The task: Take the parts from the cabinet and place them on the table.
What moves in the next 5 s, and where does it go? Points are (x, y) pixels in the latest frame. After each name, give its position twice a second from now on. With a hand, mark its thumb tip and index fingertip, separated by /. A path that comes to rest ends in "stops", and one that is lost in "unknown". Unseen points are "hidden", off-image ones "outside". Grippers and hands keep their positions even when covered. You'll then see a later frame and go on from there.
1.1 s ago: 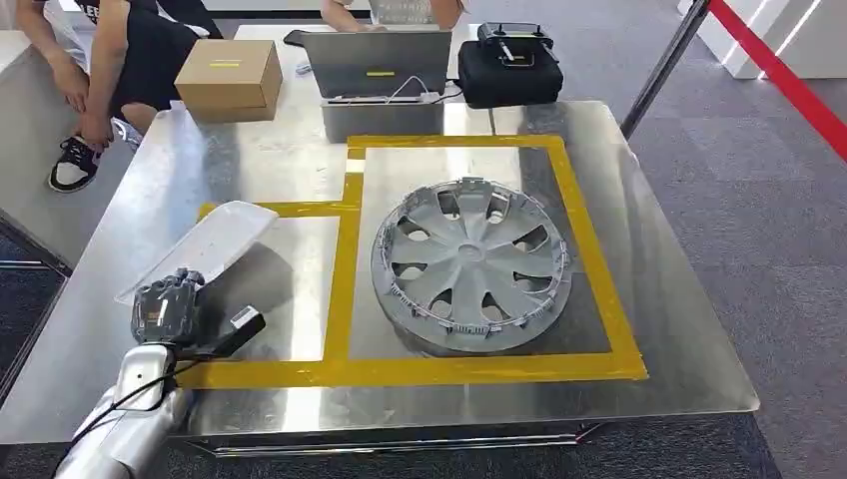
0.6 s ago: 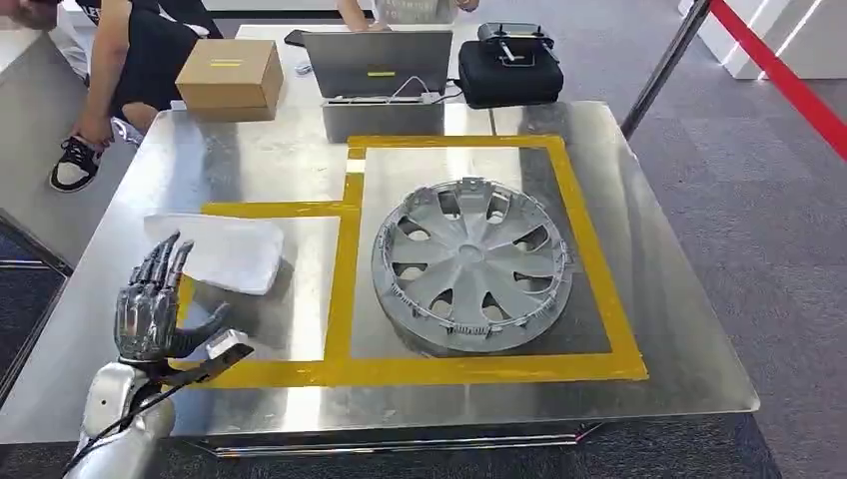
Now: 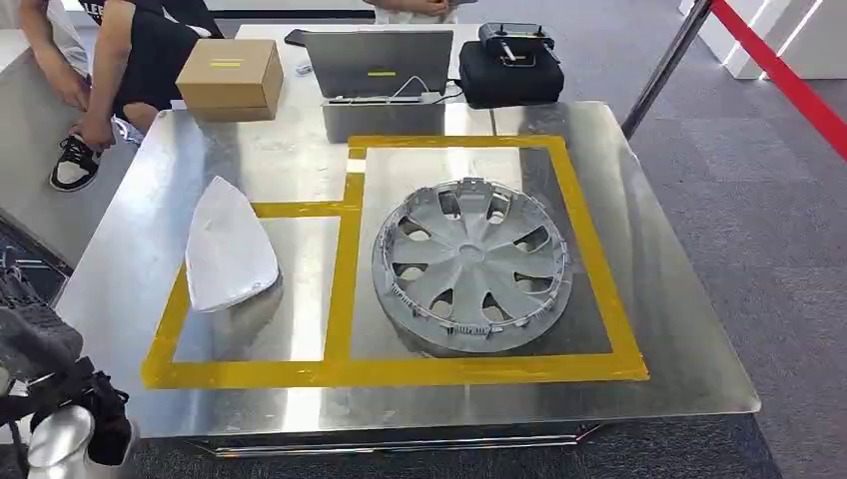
white plastic mirror cover: (229, 251) (221, 251) (214, 233) (237, 208) (237, 189) (266, 152) (277, 130) (285, 107) (290, 81) (302, 66) (304, 60)
left hand of person in black: (91, 95)/(85, 111) (94, 97)/(89, 112) (4, 11)/(7, 38) (109, 73)/(103, 85) (115, 78)/(110, 91) (128, 50)/(122, 64) (142, 43)/(136, 55) (153, 34)/(148, 46) (161, 19)/(156, 31) (172, 12)/(168, 24) (177, 13)/(172, 25)
right hand of person in black: (74, 132)/(95, 151) (74, 131)/(95, 148) (87, 134)/(103, 150) (93, 115)/(106, 130) (102, 118)/(114, 131) (115, 97)/(127, 110) (128, 85)/(140, 97) (139, 72)/(150, 84) (147, 55)/(158, 67) (159, 46)/(169, 57) (164, 42)/(174, 53)
left hand of person in white: (421, 3)/(433, 9) (400, 4)/(410, 11) (360, 9)/(368, 19) (355, 7)/(355, 15) outside outside outside outside outside outside outside
right hand of person in white: (441, 4)/(435, 13) outside (445, 9)/(447, 20) (454, 7)/(459, 16) (443, 5)/(449, 15) outside outside outside outside outside outside

